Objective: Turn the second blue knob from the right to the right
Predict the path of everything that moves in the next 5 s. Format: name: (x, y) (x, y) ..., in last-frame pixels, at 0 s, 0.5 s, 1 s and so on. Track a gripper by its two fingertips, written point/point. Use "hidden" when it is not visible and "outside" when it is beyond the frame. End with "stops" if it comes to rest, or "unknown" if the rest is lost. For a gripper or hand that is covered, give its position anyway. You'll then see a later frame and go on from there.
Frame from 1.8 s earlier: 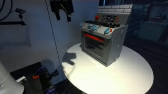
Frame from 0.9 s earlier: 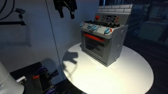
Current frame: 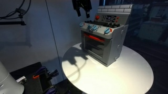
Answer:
gripper: (88, 18)/(80, 17) (91, 20)/(84, 18) (92, 21)/(85, 19) (95, 23)/(88, 21) (97, 24)/(89, 22) (98, 25)/(90, 23) (98, 26)/(91, 24) (97, 27)/(91, 25) stops

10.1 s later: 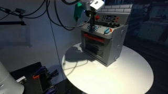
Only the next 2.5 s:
gripper: (93, 28)/(93, 26) (92, 24)/(91, 19) (88, 23)/(86, 16) (83, 23)/(80, 18) (77, 19)/(72, 16) (74, 7)/(69, 7)

